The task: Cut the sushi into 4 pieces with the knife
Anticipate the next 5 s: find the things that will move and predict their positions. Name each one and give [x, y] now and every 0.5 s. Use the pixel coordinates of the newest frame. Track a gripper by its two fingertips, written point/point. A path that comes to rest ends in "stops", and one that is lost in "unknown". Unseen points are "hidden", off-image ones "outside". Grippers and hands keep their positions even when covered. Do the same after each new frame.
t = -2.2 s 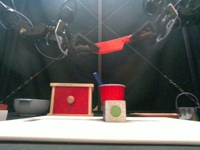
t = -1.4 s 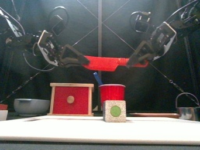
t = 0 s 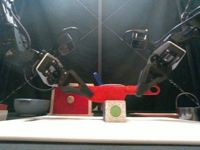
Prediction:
red plastic knife: [114, 93] [114, 93] [114, 94] [114, 93] [114, 92] [114, 89] [114, 77] [115, 89] [115, 90] [116, 91] [116, 96]
robot's left gripper: [84, 86]/[84, 85] [83, 91]/[83, 91] [82, 93]/[82, 93] [82, 88]/[82, 87] [81, 89]/[81, 89] [83, 80]/[83, 80] [83, 75]/[83, 75] [84, 85]/[84, 84] [84, 84]/[84, 84] [84, 84]/[84, 84] [83, 86]/[83, 86]
robot's right gripper: [138, 87]/[138, 87] [138, 88]/[138, 89] [139, 90]/[139, 90] [138, 86]/[137, 87] [139, 86]/[139, 86] [138, 79]/[138, 79] [137, 73]/[137, 73] [136, 79]/[136, 79] [137, 81]/[137, 82] [138, 84]/[138, 84] [139, 88]/[139, 88]

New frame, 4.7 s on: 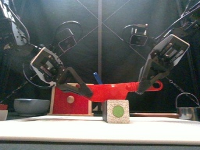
red plastic knife: [116, 91] [116, 99] [117, 106] [116, 99] [116, 92] [117, 92] [119, 91] [121, 98] [122, 108] [118, 109] [114, 91]
toy sushi piece: [111, 111] [111, 111] hidden [109, 111] [109, 111] [109, 111] [109, 111] hidden hidden hidden [104, 110]
robot's left gripper: [84, 84]/[83, 83] [83, 91]/[82, 91] [81, 110]/[81, 110] [84, 98]/[84, 98] [84, 76]/[84, 75] [82, 80]/[82, 79] [81, 88]/[81, 87] [83, 94]/[82, 94] [79, 112]/[79, 112] [82, 107]/[81, 107] [82, 82]/[82, 82]
robot's right gripper: [139, 84]/[139, 84] [140, 95]/[140, 95] [143, 104]/[143, 104] [136, 94]/[136, 94] [140, 83]/[140, 83] [143, 88]/[143, 88] [144, 92]/[143, 92] [147, 92]/[147, 92] [149, 102]/[148, 102] [141, 104]/[140, 104] [138, 83]/[137, 83]

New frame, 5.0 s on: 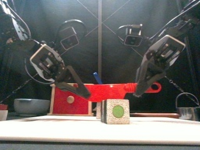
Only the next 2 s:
red plastic knife: [114, 91] [116, 88] [119, 96] [121, 106] [124, 110]
robot's left gripper: [82, 82]/[82, 82] [79, 77]/[79, 77] [79, 82]/[79, 82] [78, 104]/[78, 104] [75, 116]/[75, 116]
robot's right gripper: [138, 83]/[137, 83] [143, 80]/[143, 80] [146, 87]/[146, 87] [151, 103]/[151, 103] [154, 107]/[153, 107]

